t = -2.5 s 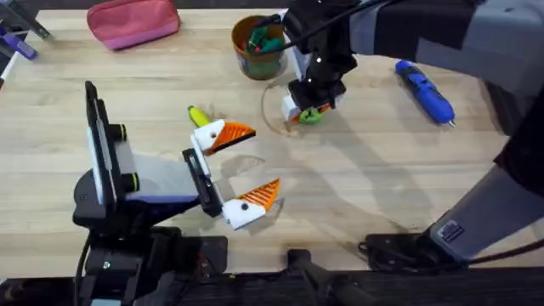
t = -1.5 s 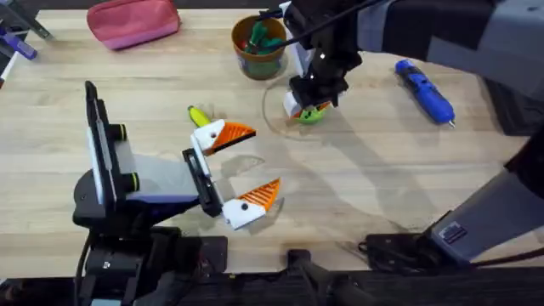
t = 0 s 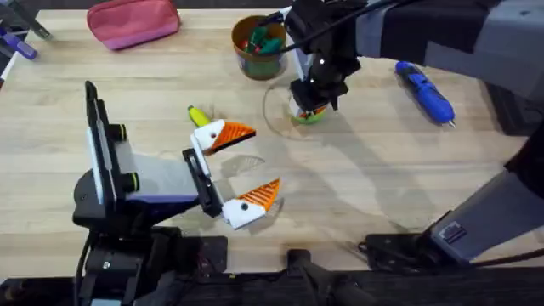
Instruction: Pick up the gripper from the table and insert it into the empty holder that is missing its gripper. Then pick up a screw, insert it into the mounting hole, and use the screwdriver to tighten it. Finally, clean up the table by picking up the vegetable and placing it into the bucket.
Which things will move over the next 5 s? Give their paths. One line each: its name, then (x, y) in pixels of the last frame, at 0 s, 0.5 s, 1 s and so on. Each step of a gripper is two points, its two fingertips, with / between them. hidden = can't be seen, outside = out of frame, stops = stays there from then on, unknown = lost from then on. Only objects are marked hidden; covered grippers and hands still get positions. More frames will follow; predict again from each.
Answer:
small black screw: (309, 114) (309, 114) (309, 114) (309, 114) (309, 113) (312, 108) (325, 86) hidden hidden hidden hidden
robot's right gripper: (306, 113)/(311, 110) (308, 113)/(309, 113) (308, 112)/(308, 112) (309, 112)/(309, 112) (309, 107)/(309, 107) (314, 103)/(314, 103) (336, 76)/(336, 76) (303, 71)/(303, 71) (264, 98)/(264, 98) (216, 120)/(216, 120) (207, 123)/(207, 123)

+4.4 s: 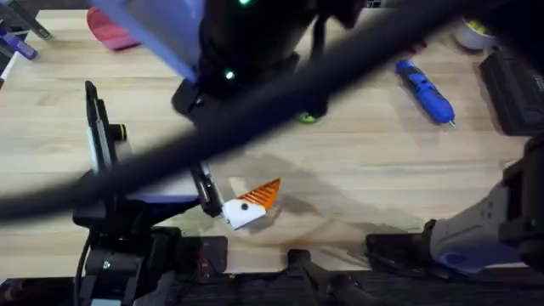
robot's right gripper: (223, 117)/(223, 117) (207, 121)/(207, 121) (207, 126)/(207, 126) (207, 128)/(207, 128) (207, 129)/(207, 129) (208, 131)/(208, 131) (209, 132)/(209, 132) (210, 135)/(210, 135) (209, 136)/(211, 133) (209, 146)/(227, 93) (219, 114)/(256, 64)

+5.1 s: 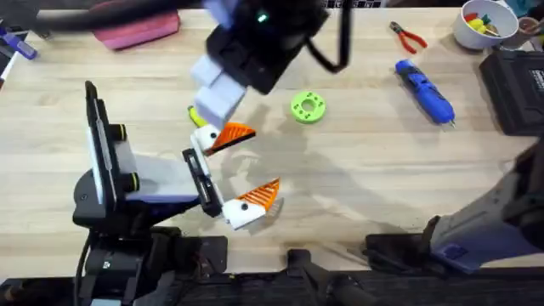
small black screw: (213, 135) (213, 135) (213, 135) (213, 135) (213, 135) (214, 138) (224, 159) stops
robot's left gripper: (258, 135)/(281, 179) (258, 135)/(281, 179) (258, 135)/(281, 179) (258, 135)/(281, 179) (258, 135)/(281, 179) (260, 139)/(279, 176) (269, 156)/(269, 156) stops
robot's right gripper: (228, 105)/(267, 57) (336, 101)/(385, 81) (422, 105)/(476, 114) (409, 104)/(460, 112) (409, 102)/(460, 110) (409, 102)/(460, 110) (409, 102)/(460, 110) (414, 90)/(465, 94) (448, 46)/(505, 40) (423, 68)/(465, 52) (407, 86)/(441, 72)

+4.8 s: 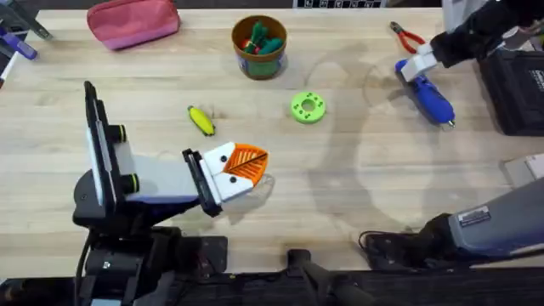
blue electric screwdriver: (426, 93) (426, 93) (426, 93) (425, 93) (423, 93) (418, 74) (410, 44) (403, 13) (355, 4) (301, 9) (255, 20)
robot's right gripper: (413, 77)/(450, 62) (403, 89)/(436, 75) (398, 94)/(429, 81) (405, 90)/(424, 83) (415, 85)/(416, 84) (416, 84)/(416, 84) (428, 34)/(428, 34) outside outside outside outside

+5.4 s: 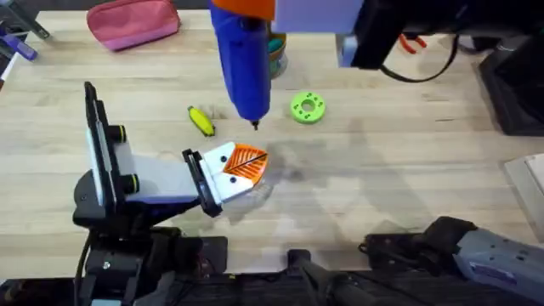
blue electric screwdriver: (241, 41) (199, 57) (183, 61) (178, 62) (173, 69) (172, 71) (170, 74) (170, 74) (171, 73) (177, 79) (181, 83)
robot's right gripper: outside (159, 22)/(159, 22) (147, 37)/(147, 37) (156, 53)/(156, 53) (156, 73)/(156, 73) (158, 79)/(158, 79) (160, 85)/(160, 85) (160, 89)/(160, 89) (165, 89)/(165, 89) (169, 91)/(169, 91) (171, 94)/(171, 94)

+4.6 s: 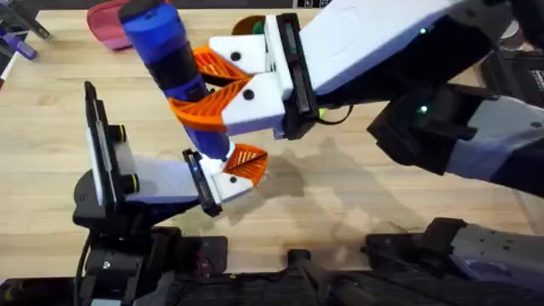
blue electric screwdriver: (178, 80) (181, 83) (178, 79) (176, 75) (174, 73) (173, 75) (171, 77) (168, 75) (166, 78) stops
robot's right gripper: (169, 91)/(169, 91) (172, 95)/(172, 95) (170, 85)/(170, 85) (169, 88)/(169, 88) (165, 92)/(165, 92) (166, 95)/(166, 95) (163, 91)/(163, 91) (160, 89)/(160, 89) (158, 95)/(158, 95) stops

